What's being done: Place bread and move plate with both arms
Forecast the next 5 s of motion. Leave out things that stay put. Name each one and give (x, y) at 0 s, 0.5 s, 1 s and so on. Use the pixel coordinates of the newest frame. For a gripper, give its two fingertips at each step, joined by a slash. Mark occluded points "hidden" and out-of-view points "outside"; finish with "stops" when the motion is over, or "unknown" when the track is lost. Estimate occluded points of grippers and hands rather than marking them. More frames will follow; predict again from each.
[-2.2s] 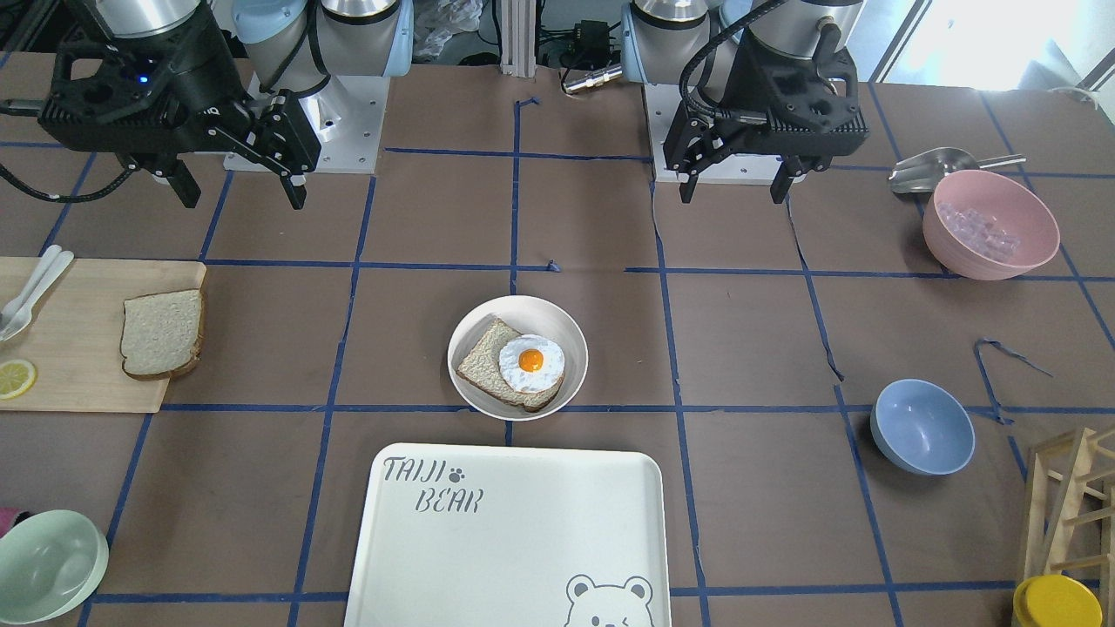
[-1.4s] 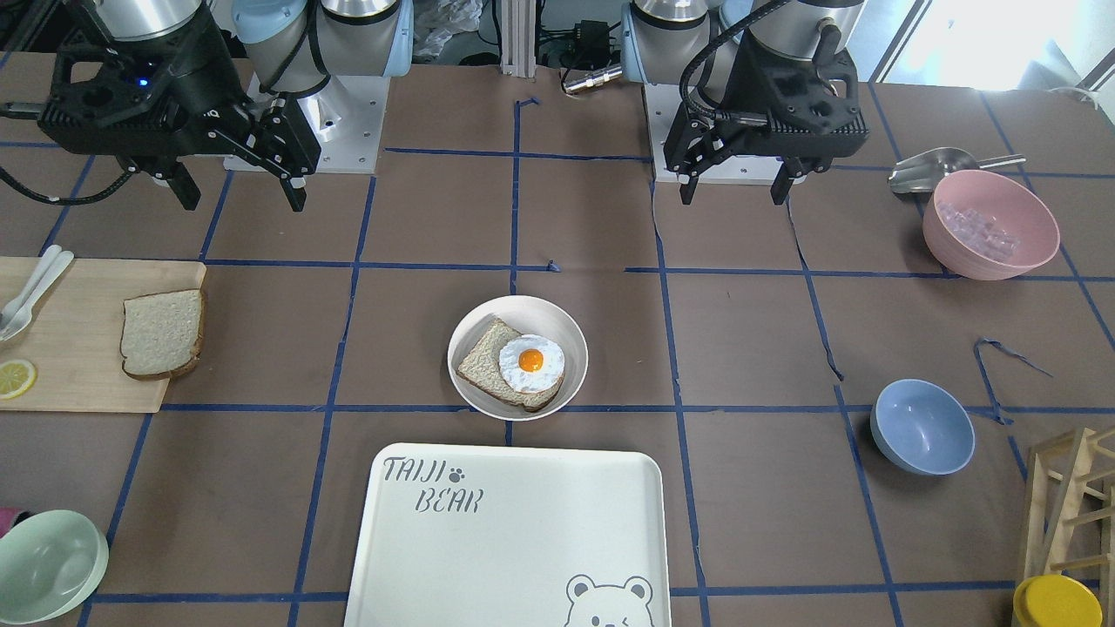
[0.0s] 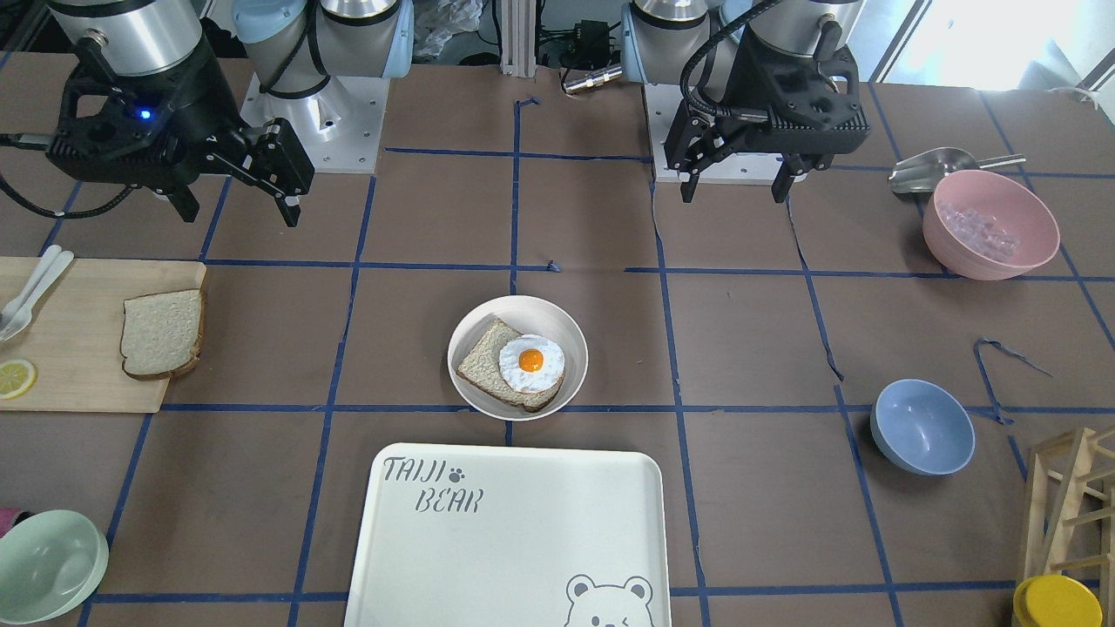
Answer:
robot's right gripper: (291, 220)/(198, 216) (289, 222)/(196, 217) (291, 222)/(199, 217) (295, 225)/(205, 220) (291, 232)/(201, 225) (257, 293)/(177, 279) (241, 318)/(173, 305) (227, 325)/(160, 312) (218, 334)/(154, 322) (193, 333)/(172, 329) (187, 333)/(181, 332)

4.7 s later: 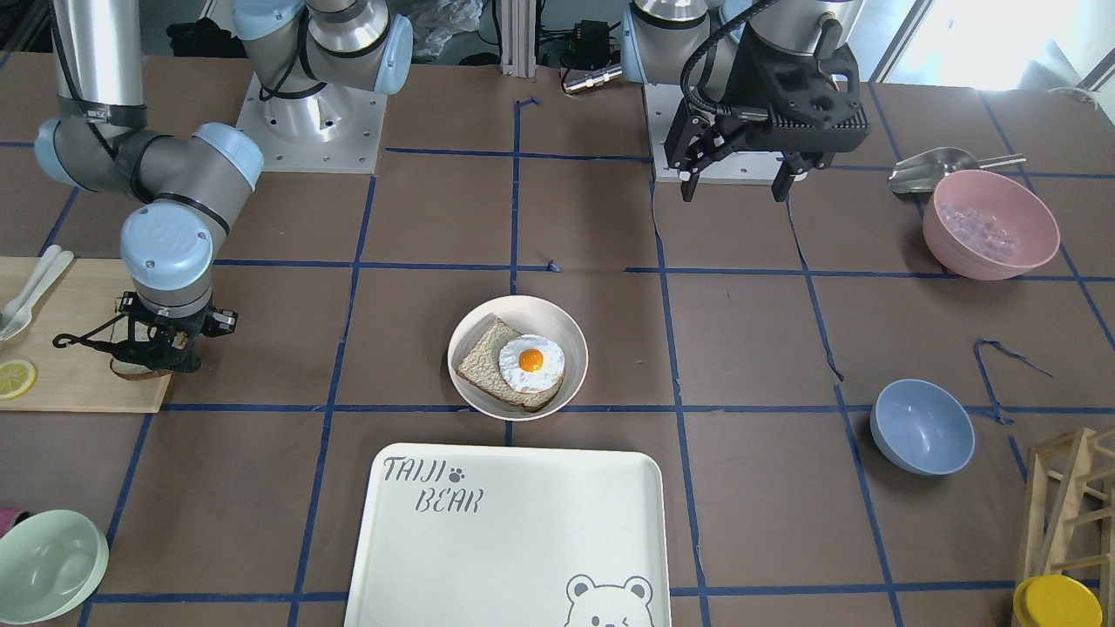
plain bread slice: (153, 338) (153, 353) (159, 368) (269, 371) (359, 369) (417, 359) (474, 349) (504, 349) (513, 356) stops
robot's left gripper: (772, 196)/(688, 197) (772, 196)/(688, 197) (771, 197)/(688, 197) (772, 197)/(688, 197) (772, 196)/(689, 197) (772, 196)/(689, 197) (772, 196)/(689, 196) (772, 196)/(689, 196) (772, 196)/(689, 196) (777, 199)/(692, 199) (743, 261)/(665, 262)
robot's right gripper: (191, 333)/(176, 330) (183, 337)/(178, 336) (192, 340)/(187, 339) (269, 338)/(265, 338) (428, 344)/(424, 343) (510, 332)/(506, 330) (530, 330)/(526, 329) (529, 329)/(524, 327) (550, 336)/(502, 322) (492, 336)/(415, 323) (332, 260)/(240, 255)

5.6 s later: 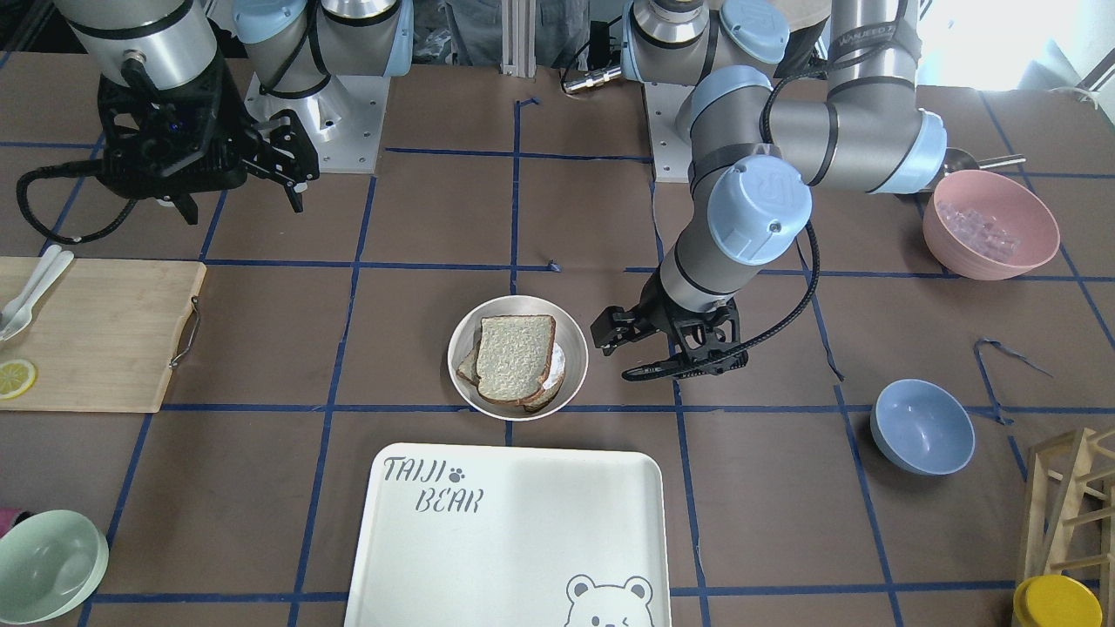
plain bread slice: (514, 357) (514, 357) (514, 357) (512, 361) (509, 368) (513, 422) (517, 483) (517, 526) (517, 549) stops
white round plate: (517, 357) (517, 357) (517, 357) (516, 361) (514, 368) (518, 423) (523, 485) (521, 525) (521, 547) stops
egg-topped bread slice: (507, 366) (507, 366) (507, 366) (506, 369) (505, 377) (509, 433) (512, 497) (512, 539) (512, 561) stops
fried egg: (531, 362) (531, 362) (531, 362) (531, 365) (530, 372) (536, 426) (542, 488) (541, 529) (540, 550) stops
robot's left gripper: (668, 338)/(606, 348) (628, 344)/(574, 356) (611, 339)/(568, 348) (581, 341)/(579, 342) (580, 344)/(578, 344) (588, 381)/(586, 381) (597, 458)/(594, 459) (594, 505)/(591, 506) (603, 504)/(586, 510) (648, 426)/(587, 444) (704, 273)/(629, 282)
robot's right gripper: (297, 206)/(201, 217) (311, 216)/(215, 231) (312, 219)/(216, 234) (312, 222)/(217, 236) (311, 221)/(218, 227) stops

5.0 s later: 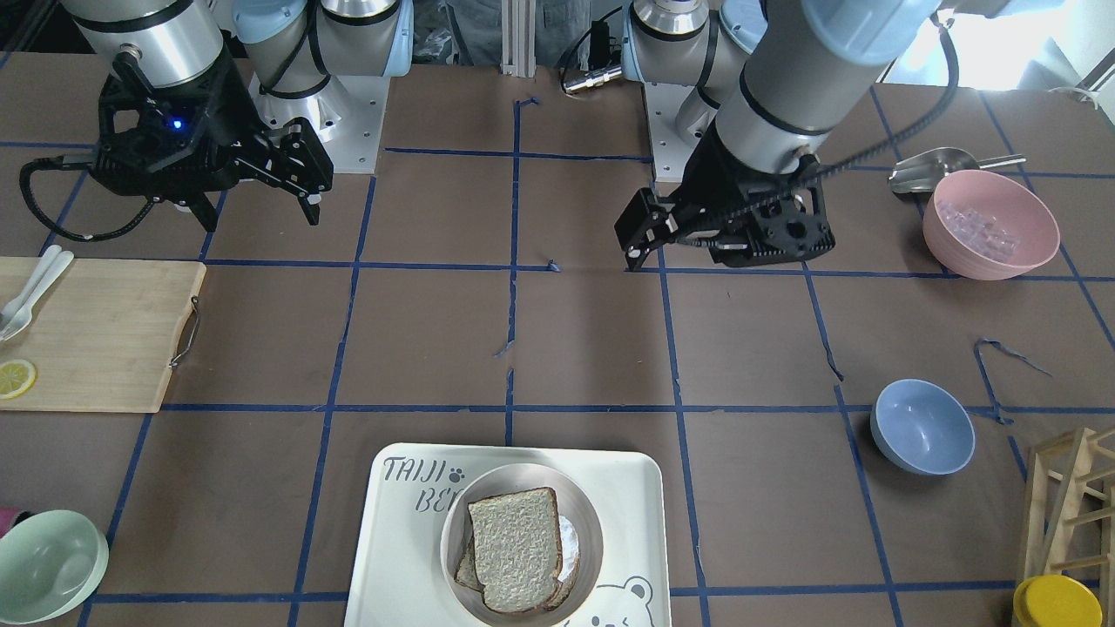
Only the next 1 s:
robot's left gripper: (707, 266)/(631, 275) (764, 192)/(682, 195) (780, 198)/(695, 200)

